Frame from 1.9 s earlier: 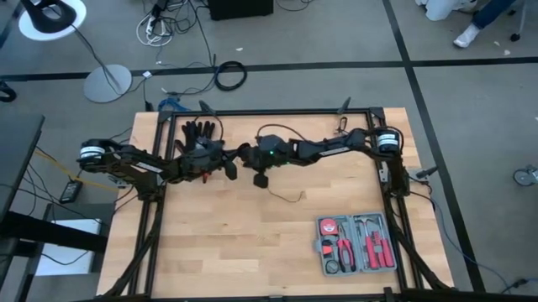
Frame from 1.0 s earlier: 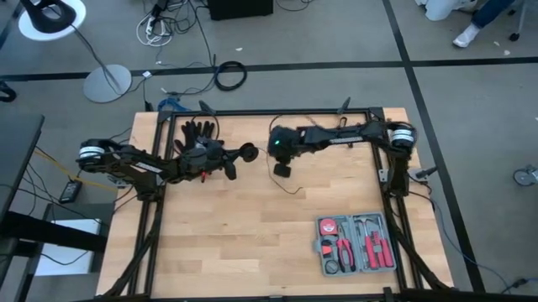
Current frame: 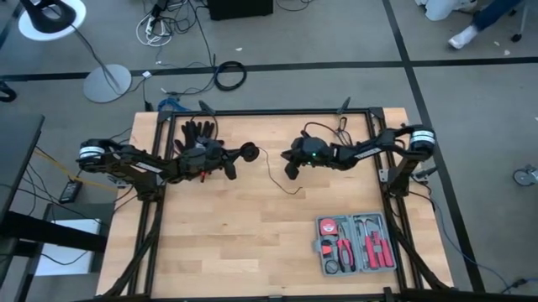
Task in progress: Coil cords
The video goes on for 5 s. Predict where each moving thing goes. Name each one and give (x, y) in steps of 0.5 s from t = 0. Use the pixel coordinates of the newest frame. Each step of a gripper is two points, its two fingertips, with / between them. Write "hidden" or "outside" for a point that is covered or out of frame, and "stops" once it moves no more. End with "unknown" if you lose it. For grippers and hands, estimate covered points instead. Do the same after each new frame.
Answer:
thin dark cord: (272, 174) (272, 174) (272, 174) (272, 174) (272, 172) (272, 170) (270, 168) (258, 165) (255, 159) (256, 156) (256, 154)
robot's right gripper: (281, 155)/(282, 154) (278, 156)/(279, 154) (273, 168)/(276, 162) (269, 171)/(271, 166) (269, 168)/(270, 164) (267, 169)/(268, 166) (267, 167)/(267, 167) (248, 173)/(248, 173) (245, 169)/(245, 169) (241, 162)/(241, 162) (242, 162)/(242, 162)

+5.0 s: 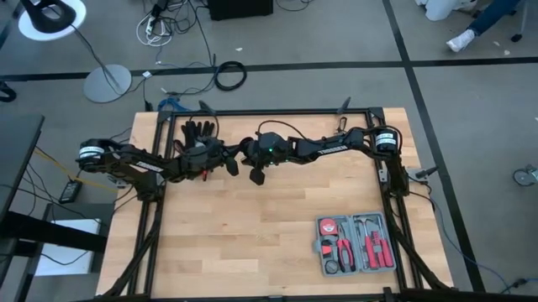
thin dark cord: (256, 154) (262, 156) (261, 162) (266, 157) (268, 151) (267, 152) (266, 152) (264, 151) stops
robot's right gripper: (242, 162)/(242, 162) (253, 169)/(254, 168) (276, 166)/(276, 163) (294, 154)/(295, 152) (271, 161)/(272, 159) (271, 159)/(272, 157) (269, 159)/(269, 159) (243, 163)/(243, 163) (240, 156)/(240, 156) (245, 149)/(245, 149) (256, 146)/(257, 145)

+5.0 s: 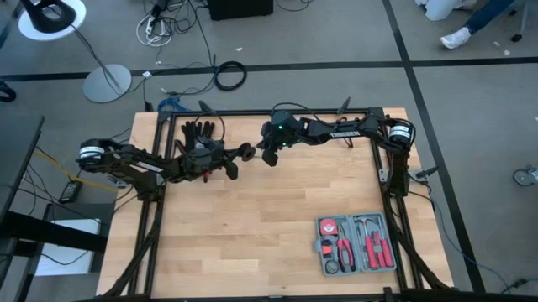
robot's right gripper: (256, 146)/(257, 145) (287, 157)/(287, 157) (293, 152)/(294, 152) (280, 157)/(280, 157) (264, 162)/(265, 161) (264, 161)/(266, 158) (259, 159)/(261, 156) (262, 165)/(263, 164) (261, 167)/(261, 165) (261, 165)/(261, 165) (264, 160)/(264, 160)

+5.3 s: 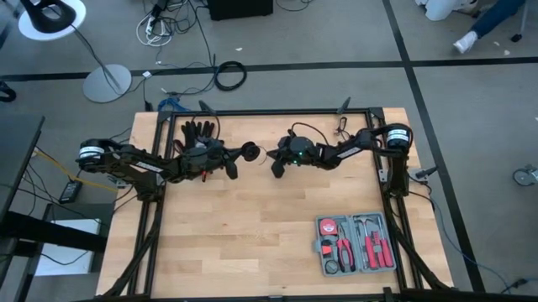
black spool: (250, 151) (251, 148) (250, 146) (252, 144) (253, 141) (260, 148) (262, 159) (261, 166) (262, 170) (262, 174) (260, 180)
thin dark cord: (265, 154) (263, 157) (259, 156) (256, 158) (253, 161) (257, 159) (258, 156) (256, 160) (254, 162) (252, 164) (250, 166)
robot's left gripper: (243, 149)/(243, 149) (244, 147)/(244, 147) (243, 145)/(243, 145) (241, 140)/(241, 140) (243, 139)/(243, 139) (253, 144)/(253, 144) (256, 154)/(256, 154) (256, 161)/(256, 161) (257, 164)/(257, 164) (258, 171)/(258, 171) (256, 174)/(256, 174)
robot's right gripper: (267, 153)/(267, 153) (262, 157)/(262, 157) (257, 157)/(257, 157) (253, 164)/(253, 164) (250, 165)/(250, 165) (247, 161)/(247, 161) (251, 157)/(251, 157) (261, 156)/(261, 156) (274, 160)/(274, 160) (290, 148)/(290, 148) (274, 155)/(274, 153)

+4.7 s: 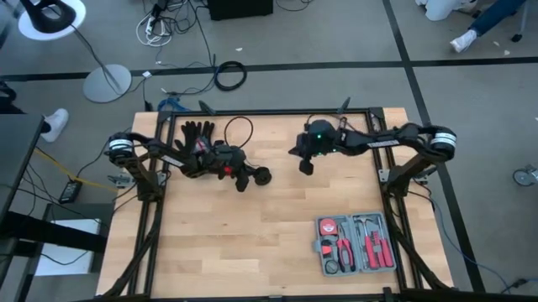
black spool: (262, 176) (258, 182) (256, 185) (255, 187) (252, 192) (252, 192) (252, 193) (252, 194) (253, 194) (254, 192) (255, 186)
thin dark cord: (251, 165) (250, 167) (249, 169) (248, 171) (246, 175) (246, 175) (247, 176) (247, 177) (247, 177) (251, 176) (258, 175)
robot's left gripper: (258, 171)/(258, 171) (254, 177)/(254, 177) (253, 178)/(253, 178) (252, 182)/(252, 182) (250, 185)/(250, 185) (250, 185)/(250, 185) (249, 187)/(249, 187) (251, 187)/(251, 187) (251, 187)/(251, 187) (252, 185)/(252, 185) (254, 179)/(254, 179)
robot's right gripper: (289, 152)/(289, 152) (265, 156)/(265, 154) (261, 162)/(260, 159) (258, 163)/(257, 160) (254, 169)/(253, 165) (252, 173)/(251, 170) (253, 172)/(251, 169) (246, 169)/(245, 165) (246, 170)/(246, 170) (250, 167)/(250, 167) (262, 171)/(262, 170)

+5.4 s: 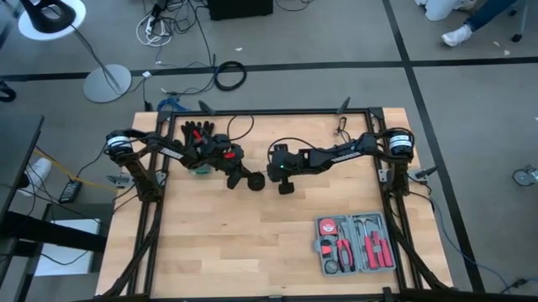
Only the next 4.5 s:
black spool: (256, 181) (259, 169) (262, 162) (262, 163) (258, 166) (255, 167) (255, 167) (255, 164) (253, 160) (252, 158)
thin dark cord: (263, 174) (269, 169) (267, 169) (262, 171) (255, 175) (252, 179) (253, 178) (253, 175) (252, 171) (250, 169)
robot's left gripper: (254, 175)/(254, 175) (254, 167)/(254, 167) (258, 151)/(258, 151) (258, 151)/(258, 151) (256, 155)/(257, 155) (257, 157)/(257, 157) (257, 156)/(257, 156) (258, 155)/(259, 156) (253, 145)/(256, 147) (252, 139)/(254, 142)
robot's right gripper: (271, 170)/(271, 170) (278, 173)/(278, 173) (263, 172)/(263, 172) (252, 171)/(252, 171) (249, 163)/(249, 163) (250, 160)/(250, 160) (273, 145)/(273, 145) (286, 153)/(286, 153) stops

